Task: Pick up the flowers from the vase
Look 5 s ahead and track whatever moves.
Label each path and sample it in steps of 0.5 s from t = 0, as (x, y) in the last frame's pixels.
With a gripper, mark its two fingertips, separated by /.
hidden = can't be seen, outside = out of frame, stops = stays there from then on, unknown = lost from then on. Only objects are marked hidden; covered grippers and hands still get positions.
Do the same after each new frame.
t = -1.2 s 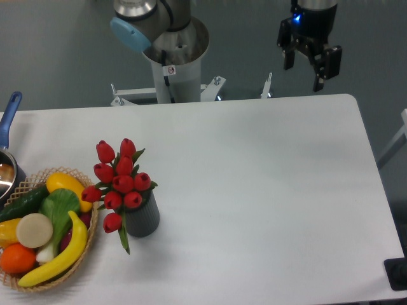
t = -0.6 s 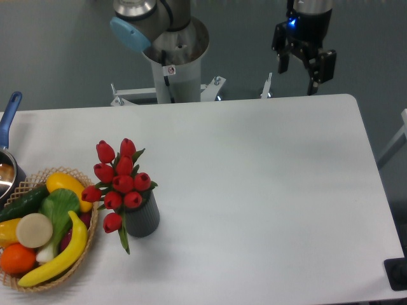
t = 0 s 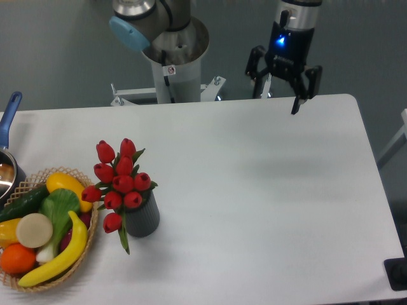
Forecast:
gripper: (294, 112)/(258, 97) (253, 148)/(219, 129) (211, 180)/(182, 154) (183, 183)/(156, 155) (171, 186)/(146, 157) (159, 198)/(136, 167) (149, 206)/(128, 174) (137, 209)/(118, 176) (132, 208)/(116, 181) (129, 203)/(121, 189) (124, 199)/(115, 185)

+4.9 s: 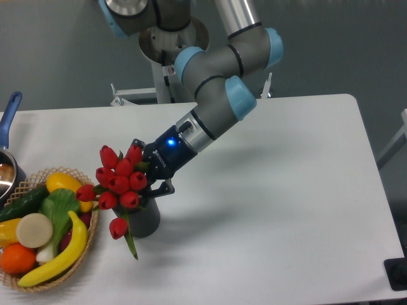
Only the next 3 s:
red tulip bouquet: (118, 188) (118, 173) (118, 157) (182, 139) (247, 121) (307, 107) (332, 109)
gripper: (125, 200)/(117, 187) (123, 189)/(113, 175) (123, 174)/(111, 160) (119, 157)/(105, 143) (184, 145)/(165, 132) (302, 128)/(280, 120) (323, 138)/(302, 131)

